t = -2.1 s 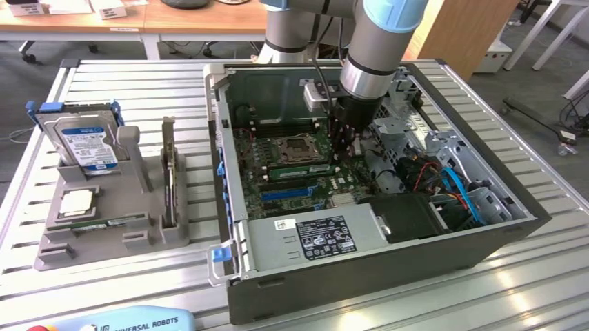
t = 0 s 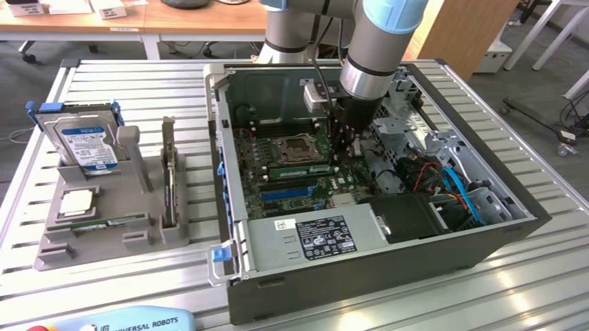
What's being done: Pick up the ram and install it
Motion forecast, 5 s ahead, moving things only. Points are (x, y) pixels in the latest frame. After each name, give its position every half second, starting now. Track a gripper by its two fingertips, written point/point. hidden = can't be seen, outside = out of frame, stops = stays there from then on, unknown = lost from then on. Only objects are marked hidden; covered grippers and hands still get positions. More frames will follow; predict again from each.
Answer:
gripper: (333, 164)/(333, 164) (333, 164)/(333, 164) (333, 164)/(333, 164) (333, 164)/(333, 164) (333, 164)/(333, 164) (333, 164)/(333, 164) (333, 164)/(333, 164) (333, 162)/(333, 162) (329, 159)/(329, 159) (321, 159)/(321, 160) (315, 160)/(315, 160)

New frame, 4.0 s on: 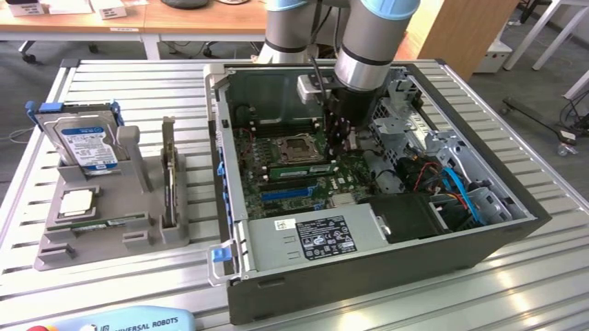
gripper: (329, 159)/(329, 159) (321, 159)/(321, 160) (315, 160)/(315, 160) (309, 161)/(309, 161) (304, 161)/(304, 162) (298, 162)/(298, 162) (293, 163)/(293, 163) stops

